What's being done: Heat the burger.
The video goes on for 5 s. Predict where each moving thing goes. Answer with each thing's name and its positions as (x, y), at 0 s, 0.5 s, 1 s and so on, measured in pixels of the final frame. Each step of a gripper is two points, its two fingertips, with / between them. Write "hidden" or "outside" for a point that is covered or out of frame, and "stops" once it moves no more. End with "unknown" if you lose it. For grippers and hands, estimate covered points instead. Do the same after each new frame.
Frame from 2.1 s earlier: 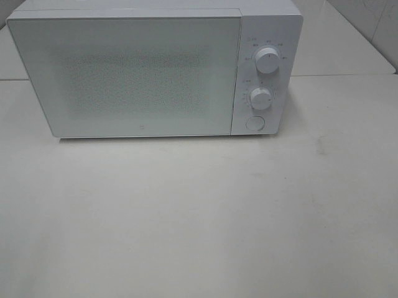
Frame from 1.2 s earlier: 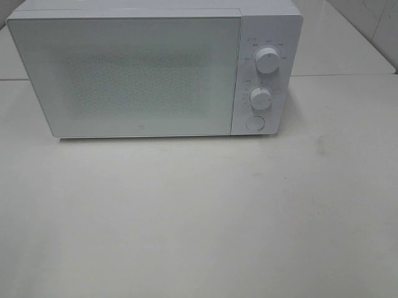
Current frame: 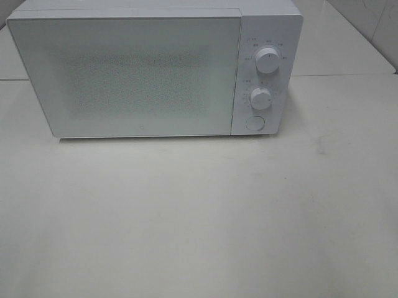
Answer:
black robot gripper: outside outside (356, 93)/(359, 90) (322, 116)/(326, 113) (292, 140)/(296, 137) (281, 144)/(285, 142) (286, 143)/(289, 142) (295, 148)/(297, 146) (303, 153)/(304, 150) (276, 141)/(277, 137) (264, 132)/(264, 129)

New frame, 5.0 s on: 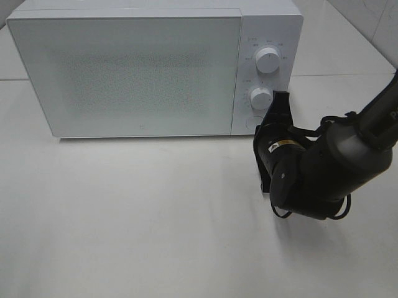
white microwave door: (133, 76) (133, 76) (133, 76) (129, 83) (106, 116) (83, 132) stops
black robot gripper: (264, 132)/(264, 129) (261, 130)/(261, 126) (257, 127)/(258, 124) (255, 125)/(255, 122) (255, 125)/(255, 122) (258, 127)/(259, 124) (266, 136)/(266, 133) (274, 146)/(273, 142) (259, 167)/(259, 163) (244, 188)/(245, 184) (249, 214)/(249, 210)

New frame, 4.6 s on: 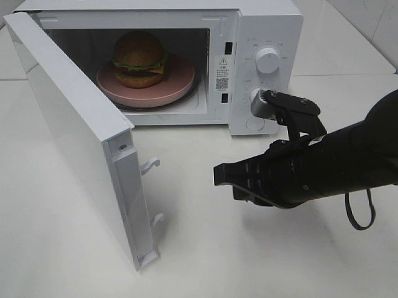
black robot gripper: (241, 192)/(243, 189) (251, 219)/(250, 215) (268, 202)/(266, 198) (268, 170)/(264, 162) (262, 159)/(249, 133) (249, 155)/(228, 113) (223, 138)/(204, 99) (195, 126)/(181, 91) (176, 124)/(166, 89) (164, 122)/(158, 88) (167, 115)/(162, 86)

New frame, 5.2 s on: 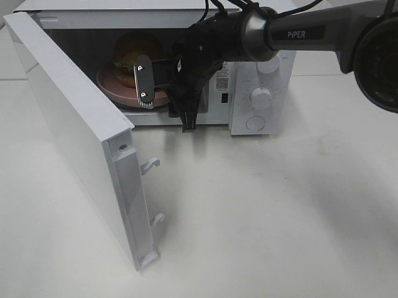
pink plate: (146, 79) (148, 84) (150, 88) (151, 93) (153, 101) (159, 106) (167, 111) (185, 118) (210, 130) (238, 140) (273, 152)
burger with lettuce and cheese: (139, 60) (144, 63) (150, 66) (153, 69) (151, 75) (156, 78) (167, 79) (187, 83) (212, 93) (236, 99) (267, 108)
black robot gripper: (169, 112)/(164, 89) (171, 112)/(167, 95) (173, 112)/(170, 101) (176, 113)/(174, 107) (183, 120)/(181, 113) (193, 126)/(190, 119) (205, 131)/(202, 125) (229, 141)/(226, 135) (257, 163)/(253, 156) (286, 181)/(281, 173) (321, 200)/(315, 191)

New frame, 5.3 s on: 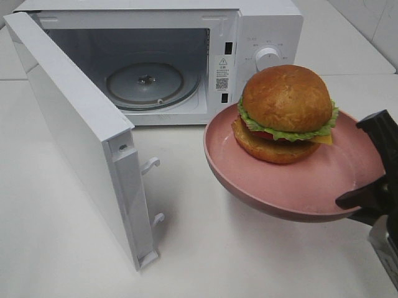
pink plate: (295, 160) (341, 162) (381, 157) (397, 145) (397, 146) hidden hidden hidden hidden hidden hidden
burger with lettuce and cheese: (285, 114) (332, 115) (374, 114) (397, 104) hidden hidden hidden hidden hidden hidden hidden
black robot gripper: (343, 213)/(336, 202) (381, 223)/(374, 210) outside outside outside outside outside outside outside outside (394, 238)/(392, 230)

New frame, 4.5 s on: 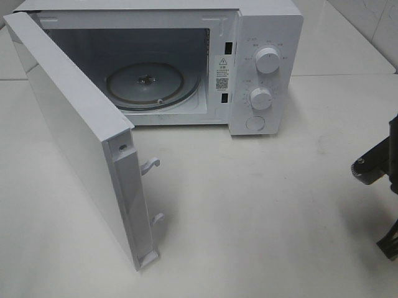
black robot gripper: outside (394, 238)/(392, 230) (391, 242)/(390, 229) (389, 252)/(392, 223) (390, 256)/(394, 216) (397, 252)/(397, 209) outside outside outside outside outside

